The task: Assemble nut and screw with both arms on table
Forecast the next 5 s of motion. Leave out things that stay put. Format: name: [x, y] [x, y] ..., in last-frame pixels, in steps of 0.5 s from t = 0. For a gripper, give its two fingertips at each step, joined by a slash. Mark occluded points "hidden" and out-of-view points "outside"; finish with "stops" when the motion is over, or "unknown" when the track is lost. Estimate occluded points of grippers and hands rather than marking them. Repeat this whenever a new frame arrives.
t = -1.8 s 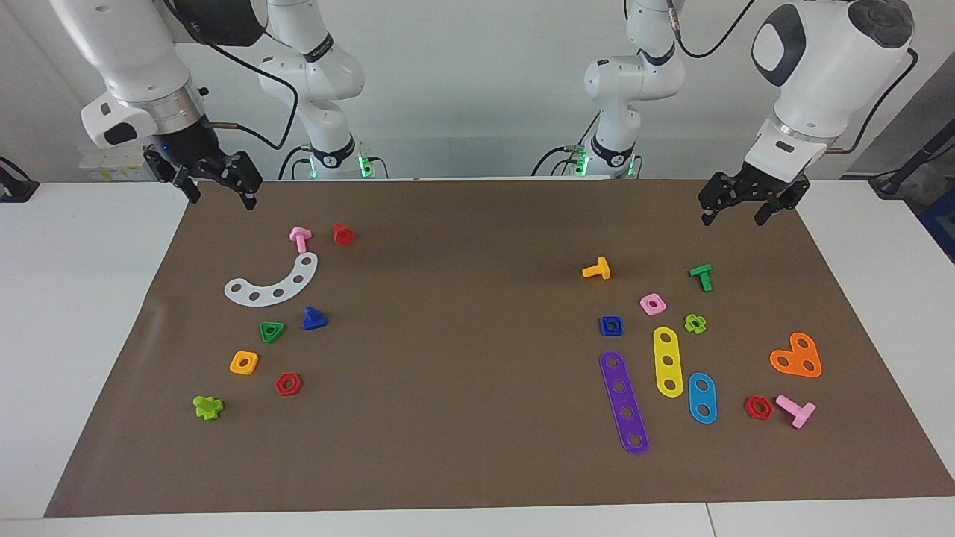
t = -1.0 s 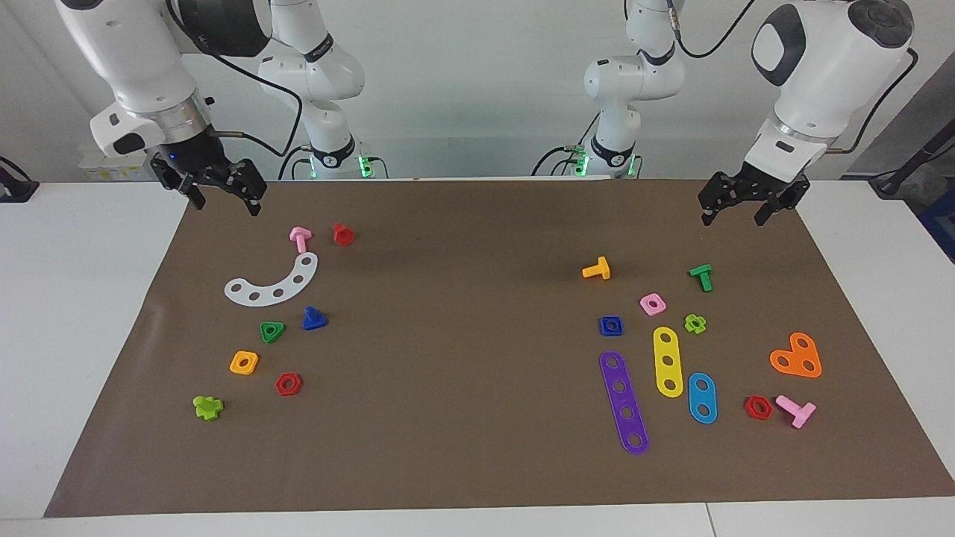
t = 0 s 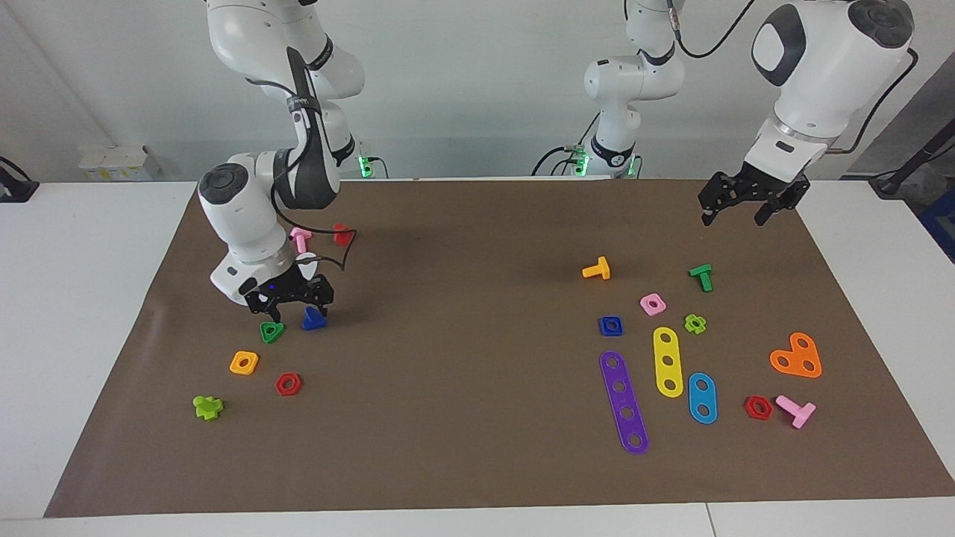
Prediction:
robot's right gripper: [279, 320]/[323, 314] [292, 328]/[321, 323] [297, 328]/[320, 325] [301, 328]/[320, 325] [301, 328]/[320, 325] [316, 326]/[317, 326] [314, 326]/[317, 326] [301, 323]/[330, 318] stops

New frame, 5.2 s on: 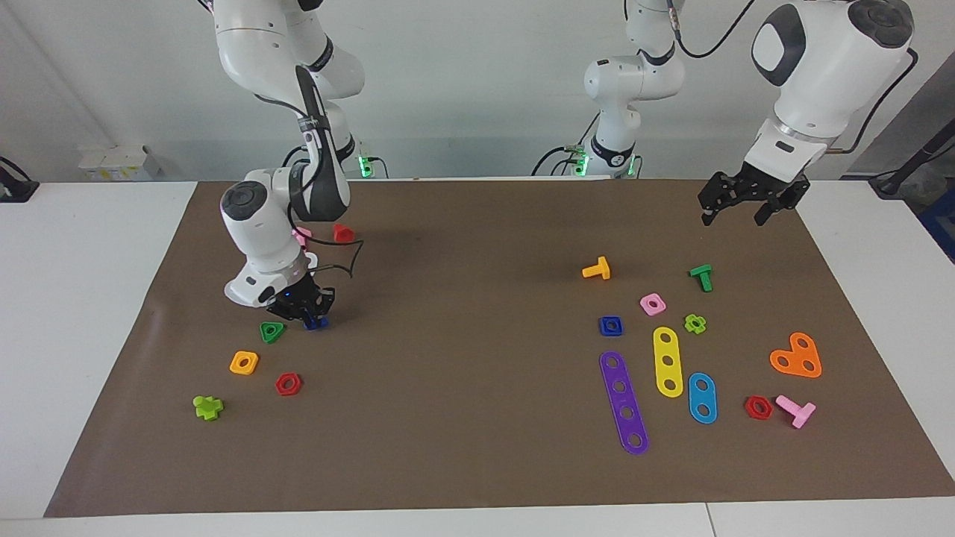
blue plastic screw: [315, 319] [315, 319] [316, 319] [316, 315] [367, 303] [473, 318] [483, 320] stops
robot's right gripper: [310, 325]/[318, 324] [307, 325]/[321, 323] [310, 323]/[320, 322] [309, 320]/[318, 319] [361, 306]/[370, 306] [467, 322]/[476, 322] [480, 327]/[488, 327] [456, 318]/[495, 323] [301, 290]/[348, 301] [213, 218]/[263, 228] [197, 195]/[248, 204]

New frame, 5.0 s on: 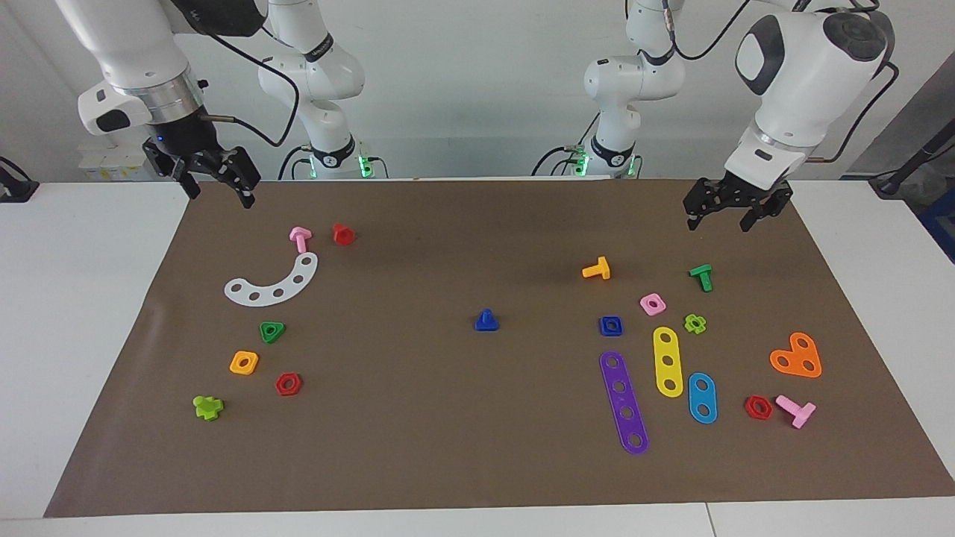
blue square nut: [610, 325] [610, 325] [610, 325] [610, 325] [610, 325] [610, 325] [610, 325] [610, 325] [613, 328] [593, 322] [550, 312]
robot's left gripper: [696, 225]/[745, 226] [661, 254]/[707, 255] [641, 285]/[684, 284] [608, 314]/[646, 313] [602, 325]/[637, 324] [599, 326]/[629, 326] [597, 326]/[624, 325] [599, 325]/[622, 325] [602, 326]/[622, 326] [586, 320]/[606, 320] [529, 307]/[550, 306]

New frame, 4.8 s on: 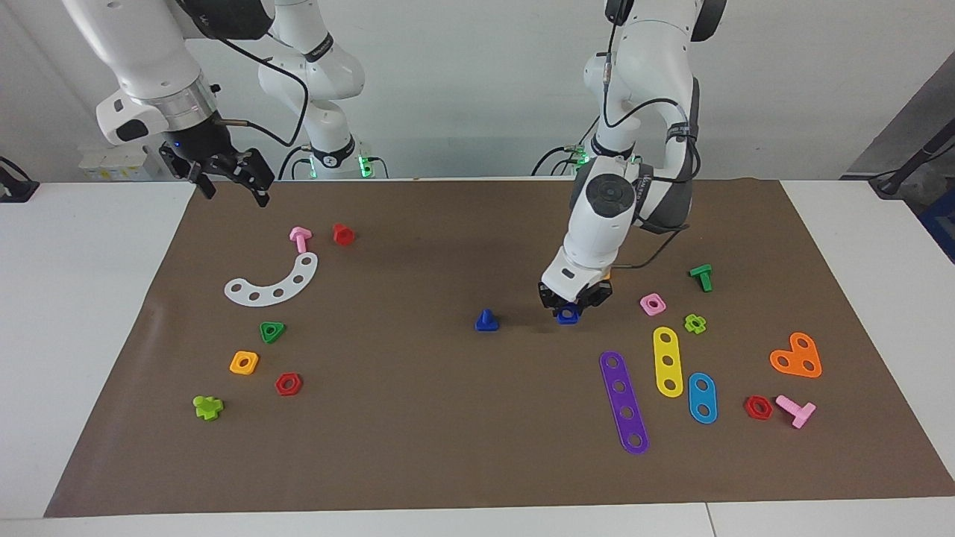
blue square nut: [567, 313] [531, 310] [496, 307] [492, 309] [489, 311] [486, 312] [485, 313] stops
robot's left gripper: [554, 312]/[575, 312] [508, 306]/[529, 304] [485, 306]/[505, 305] [480, 308]/[501, 306] [479, 313]/[499, 311] [476, 312]/[496, 311] [475, 312]/[495, 310] [475, 314]/[494, 312] [472, 317]/[494, 315] [473, 321]/[514, 316] [548, 332]/[592, 324]

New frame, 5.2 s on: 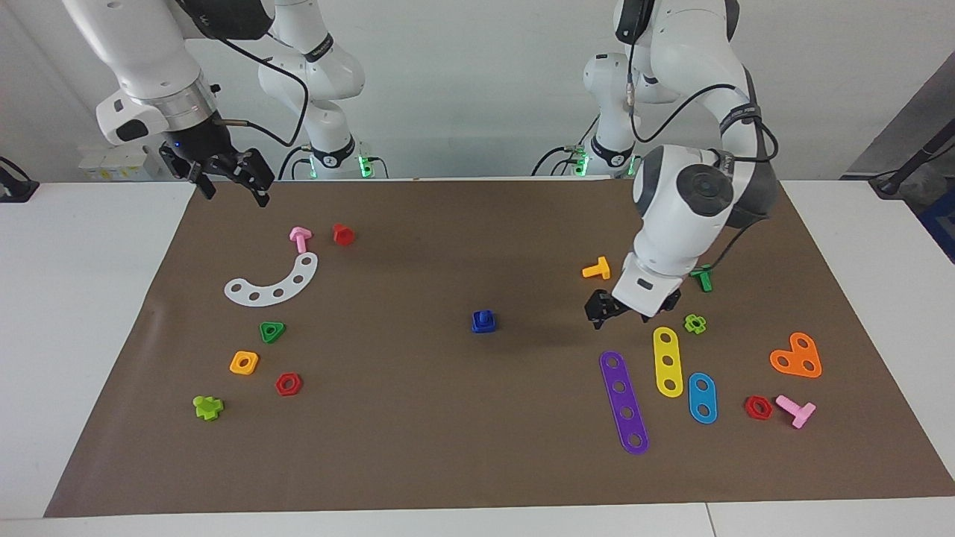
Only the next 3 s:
robot's left gripper: [599, 324]/[644, 318] [666, 291]/[711, 287] [701, 223]/[749, 218] [698, 217]/[746, 211] [696, 216]/[745, 211] [699, 215]/[748, 211] [702, 216]/[753, 213]

